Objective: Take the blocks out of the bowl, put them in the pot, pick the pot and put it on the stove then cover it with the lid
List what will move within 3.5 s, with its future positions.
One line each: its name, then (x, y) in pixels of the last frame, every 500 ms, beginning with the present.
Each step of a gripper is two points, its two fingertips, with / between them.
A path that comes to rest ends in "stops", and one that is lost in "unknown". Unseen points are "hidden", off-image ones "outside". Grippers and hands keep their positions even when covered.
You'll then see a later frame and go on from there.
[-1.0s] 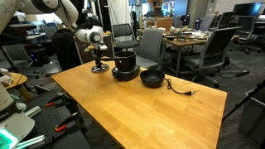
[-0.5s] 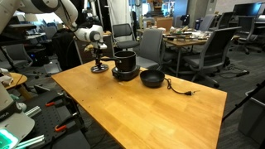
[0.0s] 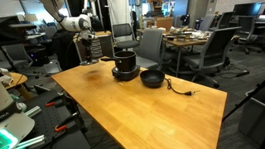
glass lid with black knob: (89, 62) (96, 49) (114, 45) (120, 45) (121, 50) (125, 52) stops
gripper: (89, 60)/(88, 60) (95, 46)/(94, 46) (114, 43)/(112, 42) (120, 43)/(118, 42) (122, 49)/(119, 48) (126, 51)/(123, 50) stops

